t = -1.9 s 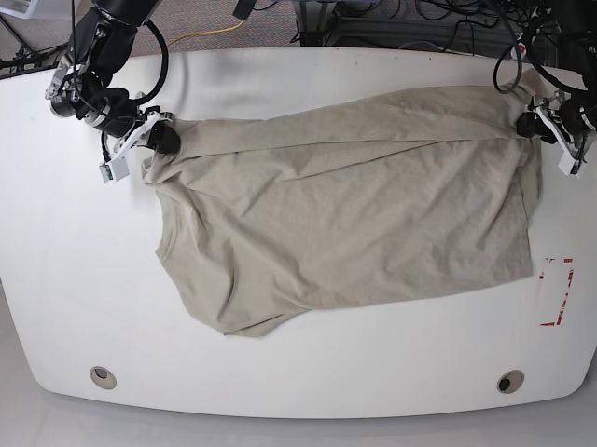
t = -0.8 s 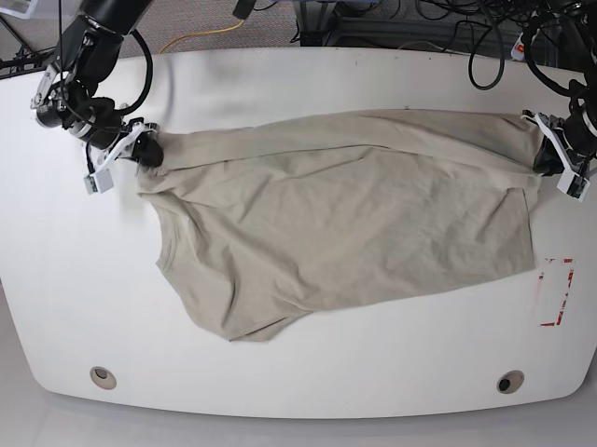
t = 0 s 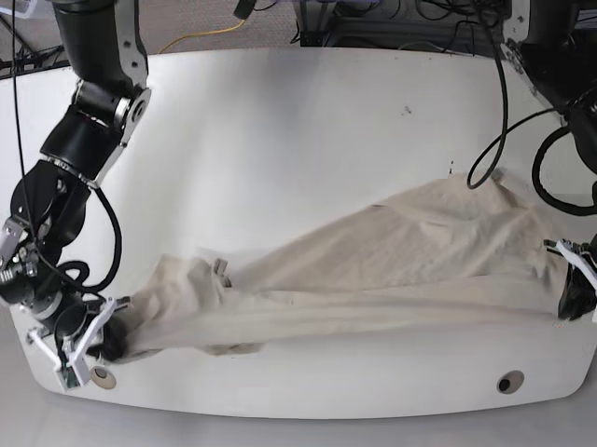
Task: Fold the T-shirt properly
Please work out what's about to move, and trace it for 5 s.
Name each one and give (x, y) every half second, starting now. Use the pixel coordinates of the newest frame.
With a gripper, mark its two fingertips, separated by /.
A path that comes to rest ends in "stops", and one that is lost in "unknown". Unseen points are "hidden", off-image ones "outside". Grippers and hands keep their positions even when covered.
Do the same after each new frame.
beige T-shirt: (375, 274) (366, 363) (326, 396) (330, 338) (328, 285) (333, 239) (348, 217) (348, 204) (347, 201) stops
robot's left gripper: (571, 318)/(567, 317) outside outside (595, 405)/(593, 405) (578, 282)/(575, 281) (587, 188)/(584, 187) (592, 162)/(589, 161) stops
robot's right gripper: (115, 342)/(113, 343) outside outside (85, 395)/(84, 396) (132, 276)/(131, 277) (144, 190)/(143, 190) (171, 147)/(169, 147) (187, 135)/(161, 132) (183, 95)/(160, 90) (210, 97)/(189, 94) (195, 86)/(194, 86)

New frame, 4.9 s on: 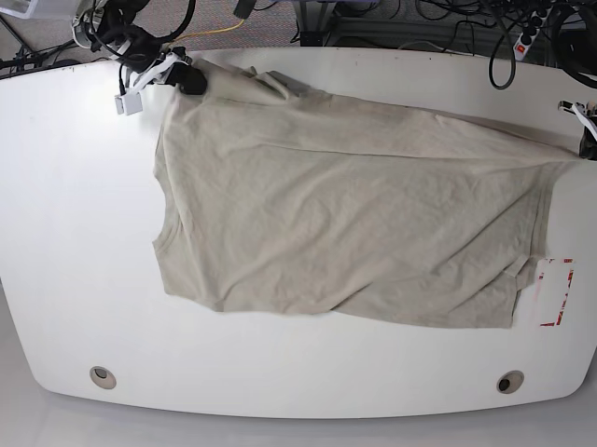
beige T-shirt: (347, 200) (356, 183) (353, 168) stops
robot's left gripper: (587, 162)/(584, 161) outside outside (583, 174)/(580, 173) (578, 149)/(555, 141) (574, 116)/(556, 112) (580, 82)/(562, 79) (562, 88)/(544, 85) (553, 89)/(535, 84) (534, 85)/(524, 82) (534, 85)/(531, 84)
robot's right gripper: (197, 90)/(197, 90) (184, 68)/(183, 68) (178, 73)/(177, 73) (174, 100)/(173, 100) (189, 98)/(188, 98) (194, 94)/(193, 94) stops

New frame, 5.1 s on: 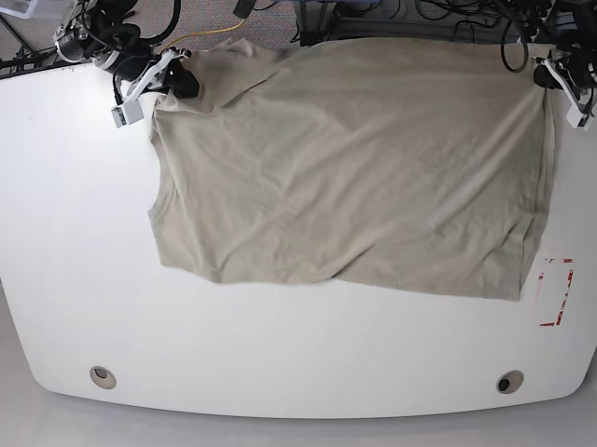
beige T-shirt: (354, 165) (348, 174) (346, 188) (344, 200) (340, 209) (336, 218) (336, 219) (336, 220) (336, 220) (328, 215) (329, 199)
robot's left gripper: (542, 81)/(538, 80) (560, 142)/(556, 140) (562, 181)/(558, 180) (551, 210)/(548, 210) (540, 228)/(537, 228) (532, 228)/(529, 228) (543, 230)/(525, 230) (555, 200)/(534, 195) (547, 197)/(525, 191) (532, 182)/(521, 180) (526, 151)/(522, 149)
robot's right gripper: (191, 94)/(191, 94) (192, 93)/(191, 93) (184, 133)/(183, 133) (189, 172)/(189, 172) (182, 195)/(181, 194) (162, 205)/(162, 205) (149, 213)/(129, 204) (144, 174)/(120, 167) (154, 174)/(129, 171) (143, 171)/(141, 170) (126, 150)/(123, 150)

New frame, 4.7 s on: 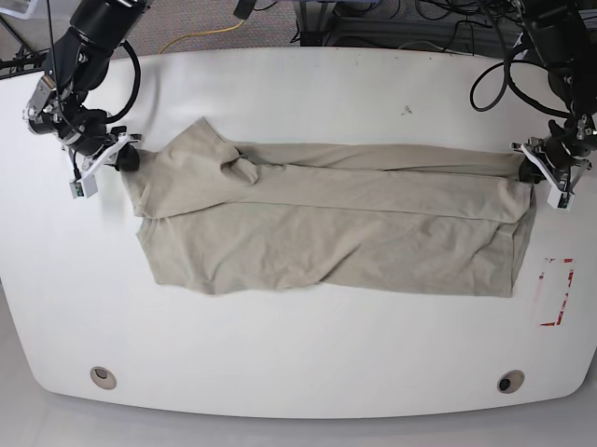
beige T-shirt: (325, 213) (332, 190) (339, 166) (345, 147) stops
robot's left gripper: (528, 181)/(524, 180) (528, 129)/(524, 127) (554, 110)/(550, 108) (553, 111)/(549, 110) (553, 115)/(549, 113) (553, 115)/(549, 113) (554, 115)/(550, 113) (554, 115)/(550, 113) (554, 117)/(550, 115) (581, 152)/(564, 149) (595, 167)/(578, 165)
robot's right gripper: (134, 168)/(131, 168) (126, 127)/(123, 127) (145, 112)/(114, 115) (186, 75)/(161, 77) (221, 71)/(199, 76) (211, 78)/(211, 78) (191, 132)/(190, 132) (171, 145)/(169, 145) (138, 148)/(119, 153) (148, 219)/(124, 219) (189, 223)/(167, 223)

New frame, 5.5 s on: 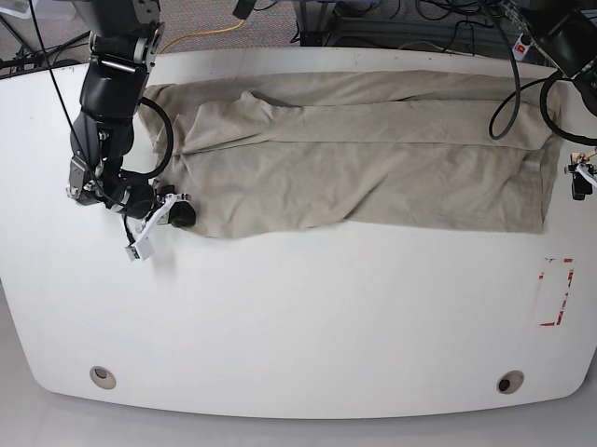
beige T-shirt: (347, 151) (347, 151) (347, 151) (347, 151) (347, 153) (347, 175) (349, 181) (351, 181) (348, 167) (346, 154) (346, 152)
robot's left gripper: outside/(580, 204) (567, 234)/(538, 235) (554, 226)/(526, 228) (540, 227)/(513, 229) (528, 232)/(527, 232) (536, 254)/(535, 254) (553, 252)/(552, 252) (560, 213)/(560, 213) (566, 168)/(566, 167) (567, 159)/(562, 157) (566, 157)/(563, 156)
robot's right gripper: (190, 222)/(187, 222) (190, 222)/(188, 222) (189, 222)/(187, 222) (189, 222)/(188, 222) (187, 226)/(185, 226) (178, 240)/(176, 240) (158, 253)/(157, 254) (160, 224)/(158, 225) (158, 190)/(156, 191) (174, 193)/(139, 205) (228, 220)/(196, 230)

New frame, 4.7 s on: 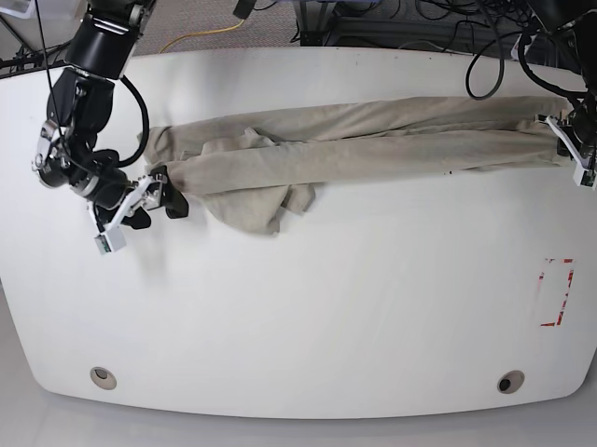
beige T-shirt: (345, 152) (347, 152) (348, 152) (349, 150) (349, 148) (348, 145) (348, 143) (349, 143) (345, 145) (334, 149) (333, 149)
robot's left gripper: (566, 158)/(563, 157) (566, 157)/(563, 156) (566, 157)/(563, 156) (566, 158)/(563, 157) (561, 158)/(558, 157) (561, 158)/(558, 157) (561, 159)/(558, 158) (561, 159)/(557, 158) (561, 159)/(557, 158) (576, 164)/(549, 158) (562, 132)/(541, 133)
robot's right gripper: (183, 217)/(151, 226) (235, 212)/(203, 223) (232, 213)/(225, 216) (202, 241)/(201, 242) (182, 200)/(181, 201) (170, 156)/(169, 156) (155, 152)/(123, 157) (215, 154)/(189, 163) (204, 162)/(198, 163) (196, 165)/(189, 166) (196, 164)/(189, 166)

